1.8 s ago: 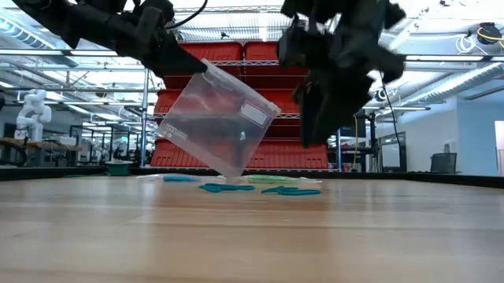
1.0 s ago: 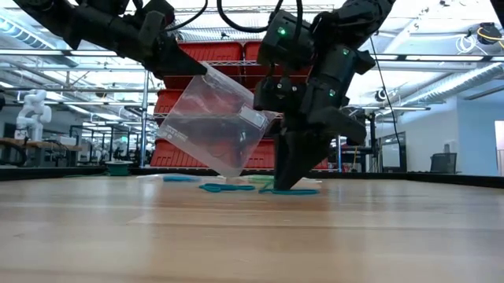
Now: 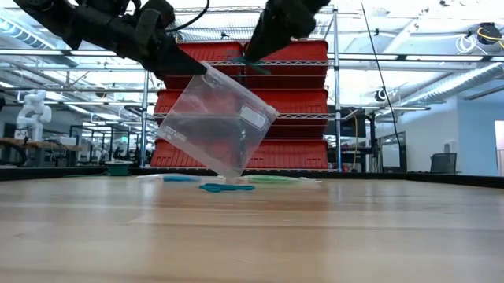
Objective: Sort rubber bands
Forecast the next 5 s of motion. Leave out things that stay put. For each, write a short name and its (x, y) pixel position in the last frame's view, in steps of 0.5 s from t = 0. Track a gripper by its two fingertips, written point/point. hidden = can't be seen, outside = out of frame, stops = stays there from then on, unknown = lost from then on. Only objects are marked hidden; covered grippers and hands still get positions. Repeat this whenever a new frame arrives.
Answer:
teal rubber band: (247, 64) (241, 68) (237, 73) (235, 79) (234, 93) (236, 113) (238, 118) (239, 123) (241, 128) stops
robot's right gripper: (244, 62)/(244, 62) (243, 60)/(243, 60) (239, 77)/(239, 77) (233, 76)/(233, 76) (228, 86)/(229, 86) (231, 67)/(234, 72) (238, 66)/(241, 69) (265, 63)/(266, 65) (289, 100)/(288, 105) (283, 115)/(282, 115) (286, 109)/(286, 109)

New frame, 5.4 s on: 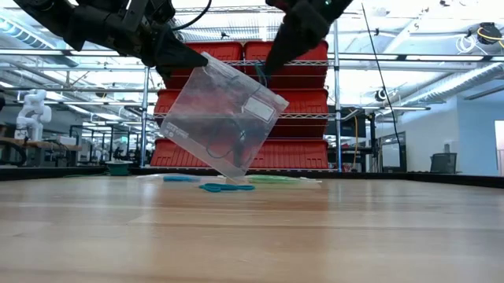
teal rubber band: (239, 119) (235, 118) (233, 117) (235, 116) (234, 114) (229, 112) (229, 116) (217, 126) (218, 135) (220, 144) (218, 151)
robot's left gripper: (207, 64)/(207, 64) (207, 63)/(207, 63) (207, 62)/(207, 62) (207, 61)/(207, 61) (206, 54)/(206, 54) (207, 53)/(207, 53) (207, 53)/(207, 53) (207, 53)/(207, 53) (208, 56)/(208, 56) (207, 61)/(207, 61) (206, 71)/(206, 71)
robot's right gripper: (263, 71)/(263, 71) (244, 74)/(244, 74) (239, 71)/(239, 71) (234, 68)/(235, 68) (233, 66)/(234, 70) (233, 57)/(234, 60) (237, 66)/(237, 66) (226, 67)/(227, 70) (224, 76)/(225, 79) (232, 61)/(234, 72) (284, 49)/(276, 66)

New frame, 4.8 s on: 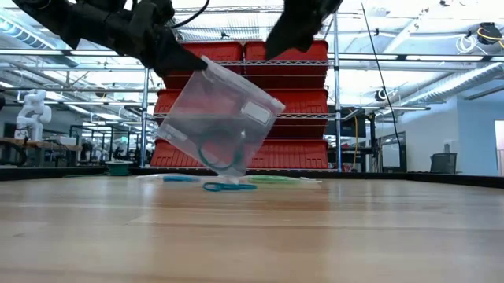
clear plastic zip bag: (221, 118) (216, 123) (213, 127) (213, 127) (214, 125) (218, 120) (222, 115) (222, 113) (222, 112) (223, 111) (220, 118)
teal rubber band: (220, 149) (215, 154) (212, 157) (212, 157) (215, 156) (219, 151) (221, 146) (222, 145) (222, 145) (220, 146) (222, 156)
teal rubber band: (229, 187) (229, 187) (228, 186) (221, 163) (223, 91) (235, 50) (234, 77) (233, 84) (233, 91) (227, 134) (224, 149)
robot's left gripper: (206, 67)/(206, 67) (205, 76)/(205, 76) (204, 79)/(204, 79) (204, 79)/(204, 79) (204, 79)/(204, 79) (206, 68)/(206, 68) (208, 62)/(208, 62) stops
robot's right gripper: (264, 47)/(263, 57) (248, 128)/(246, 136) (224, 187)/(226, 181) (231, 187)/(231, 187) (227, 75)/(227, 75) (244, 43)/(244, 43) (237, 81)/(237, 81) (234, 82)/(234, 82) (229, 81)/(231, 83) (241, 35)/(243, 47) (282, 63)/(283, 71)

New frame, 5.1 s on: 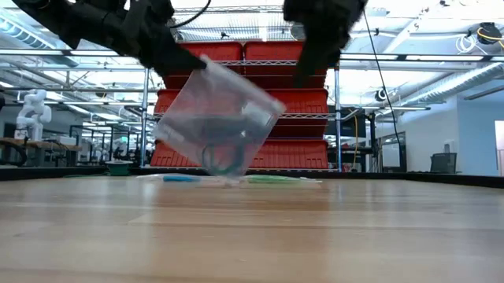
clear plastic zip bag: (219, 119) (197, 130) (258, 161) (271, 186) (276, 197) (271, 197) (246, 191) (227, 171) (219, 144) (215, 131) (215, 134)
teal rubber band: (222, 158) (194, 164) (248, 200) (252, 205) (254, 207) (249, 207) (229, 203) (220, 179) (227, 144) (225, 133) (226, 136)
teal rubber band: (224, 152) (206, 162) (276, 200) (291, 203) (298, 204) (294, 204) (266, 196) (244, 168) (236, 131) (229, 117) (229, 120)
robot's left gripper: (206, 66)/(206, 66) (198, 79)/(198, 79) (252, 98)/(250, 96) (208, 91)/(208, 91) (185, 106)/(185, 106) (186, 108)/(186, 108) (187, 107)/(187, 107) (206, 46)/(205, 45) (211, 90)/(211, 77) (229, 88)/(235, 76) (230, 80)/(235, 72)
robot's right gripper: (293, 76)/(294, 85) (318, 115)/(316, 123) (355, 112)/(347, 123) (355, 120)/(350, 132) (427, 173)/(389, 163) (394, 202)/(363, 180) (348, 187)/(347, 186) (296, 105)/(295, 105) (244, 77)/(244, 77) (239, 71)/(239, 71) (236, 68)/(236, 68)

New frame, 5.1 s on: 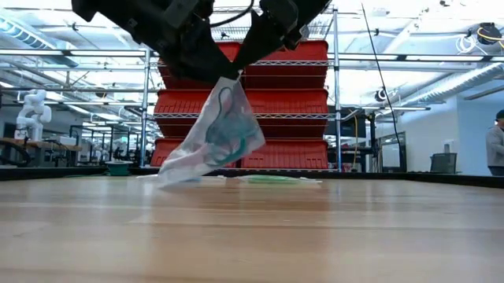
clear plastic zip bag: (216, 135) (215, 130) (209, 105) (206, 63) (212, 50) (225, 50) (249, 55) (250, 56) (238, 64) (240, 77) (236, 82)
teal rubber band: (227, 137) (233, 130) (229, 99) (228, 41) (233, 23) (235, 26) (241, 39) (238, 61) (224, 94) (236, 116) (241, 118)
teal rubber band: (229, 120) (234, 119) (226, 88) (223, 33) (227, 17) (230, 20) (238, 29) (232, 48) (206, 72) (196, 84) (194, 86)
robot's left gripper: (231, 85)/(237, 77) (232, 87)/(232, 86) (226, 69)/(226, 69) outside outside outside outside outside (228, 14)/outside (226, 5)/(226, 4) (225, 11)/(224, 11)
robot's right gripper: (234, 66)/(234, 66) (236, 64)/(236, 64) (315, 60)/(314, 61) (286, 68)/(285, 71) (225, 17)/(228, 30) (223, 33)/(223, 34) (248, 17)/(248, 17) (252, 20)/(252, 20) (257, 19)/(257, 19) (265, 37)/(265, 38) outside/(260, 4)

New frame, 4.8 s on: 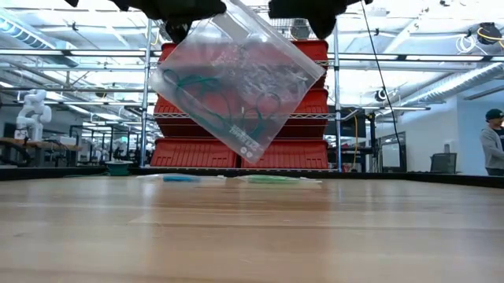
clear plastic zip bag: (238, 81) (234, 83) (231, 86) (232, 92) (235, 94) (232, 93) (220, 95) (224, 97) (231, 100) stops
teal rubber band: (241, 118) (242, 119) (242, 121) (241, 127) (241, 128) (235, 129) (227, 133) (233, 135) (238, 136) stops
teal rubber band: (194, 86) (193, 86) (191, 86) (193, 93) (202, 102) (206, 108) (198, 111) (203, 123) (211, 128) (209, 129) (207, 129)
robot's left gripper: (224, 10)/(224, 9) (226, 14)/(226, 14) (226, 15)/(226, 15) (226, 19)/(224, 14) (227, 38)/(227, 31) (228, 28)/(228, 28) (224, 28)/(224, 28) (226, 26)/(225, 19) (230, 28)/(230, 24) (231, 34)/(231, 20) (241, 37)/(240, 22)
robot's right gripper: (269, 5)/(269, 13) outside (230, 9)/(231, 12) (233, 16)/(233, 16) (234, 17)/(234, 18) (236, 21)/(236, 21) (241, 30)/(241, 30) (245, 33)/(245, 33) stops

